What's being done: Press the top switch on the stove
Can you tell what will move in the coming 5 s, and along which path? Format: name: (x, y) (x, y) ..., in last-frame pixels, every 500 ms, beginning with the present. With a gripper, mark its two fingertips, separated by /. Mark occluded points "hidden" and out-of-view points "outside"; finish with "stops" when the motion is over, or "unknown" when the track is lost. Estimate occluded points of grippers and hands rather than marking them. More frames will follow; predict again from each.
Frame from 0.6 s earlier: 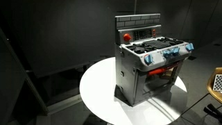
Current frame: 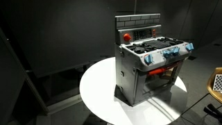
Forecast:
black robot gripper: outside outside outside (169, 19)/(184, 20) (163, 24)/(179, 24) (161, 26)/(175, 26) (158, 29)/(172, 28) (156, 31)/(170, 30) (157, 30)/(171, 29) (167, 25)/(182, 24) (176, 20)/(192, 19)

